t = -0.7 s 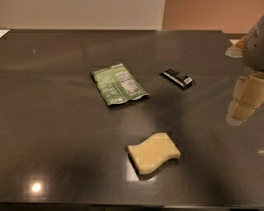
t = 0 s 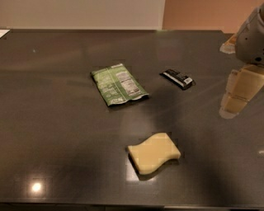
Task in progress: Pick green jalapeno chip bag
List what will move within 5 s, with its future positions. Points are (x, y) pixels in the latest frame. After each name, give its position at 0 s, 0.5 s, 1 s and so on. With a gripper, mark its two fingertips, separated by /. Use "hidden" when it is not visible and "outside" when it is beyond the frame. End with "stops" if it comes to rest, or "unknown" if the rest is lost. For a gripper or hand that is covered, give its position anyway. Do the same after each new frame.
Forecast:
robot gripper: (226, 115)/(222, 49) (203, 104)/(206, 48) (181, 93)/(189, 46) (159, 85)/(173, 46) (140, 84)/(160, 49) (123, 82)/(148, 52) (113, 82)/(140, 54) (104, 82)/(134, 55) (103, 80)/(134, 56) (105, 79)/(135, 57) (105, 81)/(132, 62)

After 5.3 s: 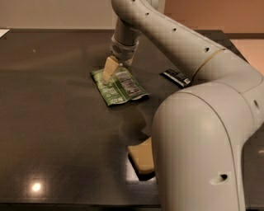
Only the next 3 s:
green jalapeno chip bag: (118, 85) (115, 87) (110, 91) (112, 90) (113, 83) (112, 73) (112, 63)
robot gripper: (104, 83)/(129, 65) (110, 78)/(121, 69) (111, 73)/(113, 71) (110, 68)/(112, 66) (108, 58)/(110, 57) (105, 46)/(107, 45) (101, 34)/(104, 33)

